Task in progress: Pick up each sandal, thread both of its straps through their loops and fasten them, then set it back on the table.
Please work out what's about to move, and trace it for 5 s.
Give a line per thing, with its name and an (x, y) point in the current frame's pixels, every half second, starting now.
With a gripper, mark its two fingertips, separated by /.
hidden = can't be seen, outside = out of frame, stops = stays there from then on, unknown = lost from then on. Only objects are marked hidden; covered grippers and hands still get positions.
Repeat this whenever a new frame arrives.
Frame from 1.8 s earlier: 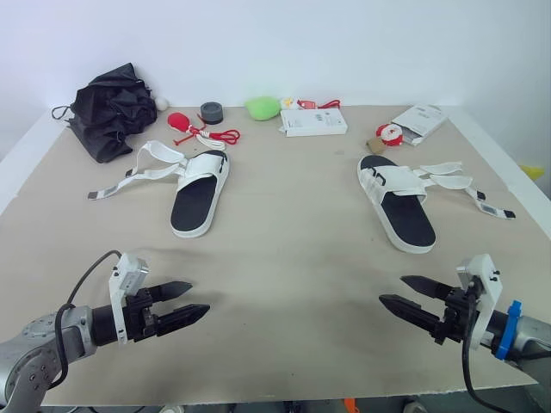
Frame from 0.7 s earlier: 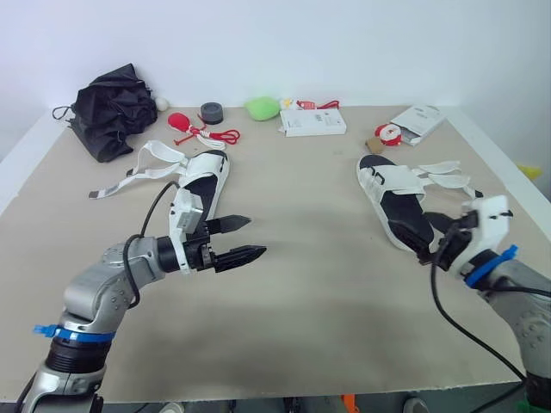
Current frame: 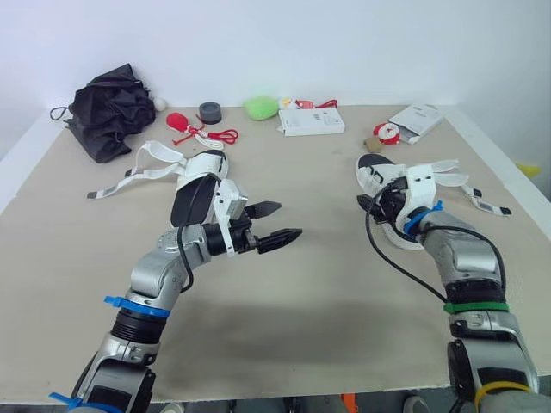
white and black strapped sandal: (401, 200) (397, 195) (389, 194) (342, 220) (309, 239) (289, 251) (288, 252) (290, 250) stops
left gripper: (282, 205)/(302, 231) (272, 191)/(295, 214) (248, 187)/(271, 206) (244, 191)/(260, 219) (240, 220)/(250, 244) (236, 242)/(241, 257) (233, 254)/(237, 258) (241, 260)/(243, 266) (251, 261)/(248, 268) (250, 267)/(246, 273) (251, 267)/(247, 273)
right gripper: (387, 186)/(357, 197) (384, 172)/(359, 185) (372, 175)/(356, 184) (327, 220)/(321, 228) (300, 248)/(295, 257) (284, 267)/(279, 278) (285, 268)/(280, 280) (287, 266)/(282, 276) (289, 266)/(283, 278) (292, 263)/(290, 282) (301, 249)/(310, 282)

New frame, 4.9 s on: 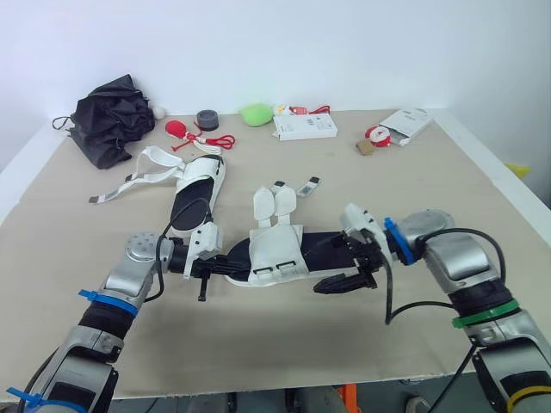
white and black strapped sandal: (294, 251) (296, 252) (299, 253) (300, 253) (300, 253) (300, 253) (301, 253) (303, 253) (303, 256) (303, 259) (305, 262)
left gripper: (251, 267)/(247, 273) (253, 268)/(249, 274) (255, 269)/(251, 275) (256, 270)/(252, 276) (256, 271)/(252, 276) (256, 271)/(252, 276) (256, 271)/(253, 276) (258, 272)/(255, 277) (260, 271)/(256, 276) stops
right gripper: (304, 254)/(313, 289) (289, 231)/(297, 254) (274, 208)/(280, 218) (263, 187)/(270, 190) (264, 172)/(271, 177) (271, 167)/(275, 172) (272, 173)/(273, 177) (272, 193)/(270, 198) (278, 227)/(276, 222) (300, 247)/(296, 221) (316, 269)/(311, 279)

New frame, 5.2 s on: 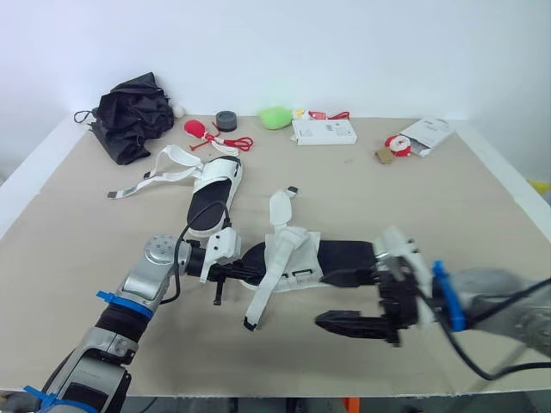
white and black strapped sandal: (307, 263) (307, 263) (309, 263) (309, 263) (309, 263) (311, 263) (317, 262) stops
right gripper: (319, 280)/(315, 320) (265, 301)/(258, 311) (248, 305)/(245, 307) (257, 308)/(252, 312) (249, 301)/(242, 302) (250, 294)/(247, 294) (300, 278)/(298, 281) (313, 269)/(312, 288) (331, 273)/(329, 307) (318, 283)/(310, 316) (303, 293)/(297, 308)

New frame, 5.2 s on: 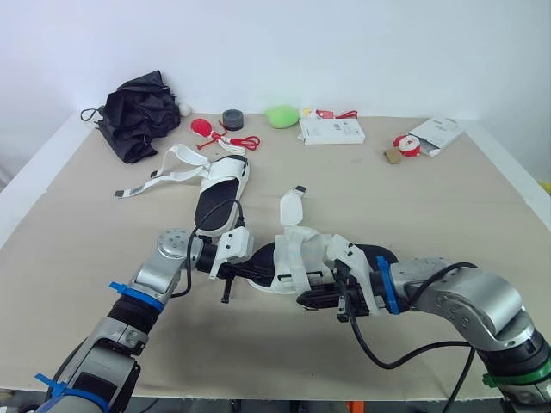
white and black strapped sandal: (318, 262) (318, 259) (320, 258) (320, 258) (320, 258) (321, 258) (322, 260) (322, 260) (323, 262) (330, 274) (330, 274)
right gripper: (300, 296)/(296, 301) (299, 252)/(297, 254) (300, 240)/(298, 242) (301, 258)/(299, 260) (301, 253)/(299, 255) (304, 241)/(301, 243) (304, 254)/(301, 256) (307, 251)/(305, 253) (309, 261)/(307, 262) (300, 266)/(298, 268) (304, 264)/(301, 265)

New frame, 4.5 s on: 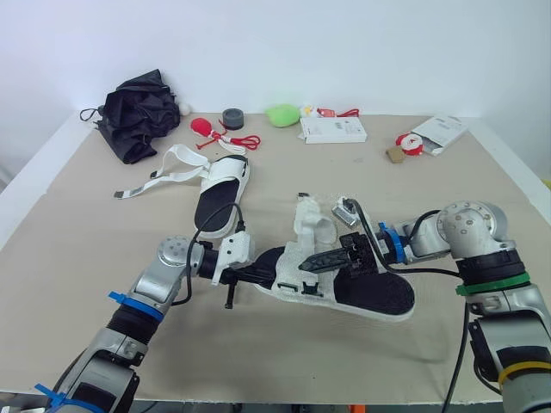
right gripper: (300, 266)/(298, 268) (304, 264)/(301, 265) (307, 261)/(304, 263) (305, 262)/(303, 264) (302, 263)/(299, 265) (302, 263)/(299, 265) (304, 260)/(301, 262) (306, 256)/(303, 257) (305, 258)/(303, 260) (305, 267)/(302, 269) (304, 278)/(302, 280)

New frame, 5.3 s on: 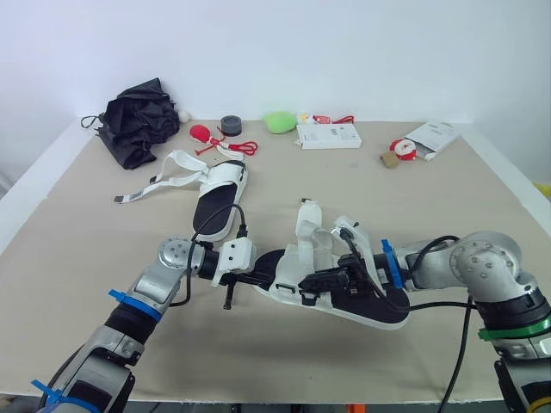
white and black strapped sandal: (327, 281) (331, 283) (333, 282) (332, 282) (331, 281) (334, 283) (336, 284) stops
right gripper: (301, 282)/(299, 286) (337, 259)/(330, 277) (318, 316)/(306, 342) (313, 308)/(305, 323) (307, 300)/(305, 304) (306, 278)/(304, 279) (305, 255)/(302, 255) (309, 232)/(306, 230) (325, 220)/(322, 218) (306, 248)/(303, 249) (300, 243)/(298, 241)

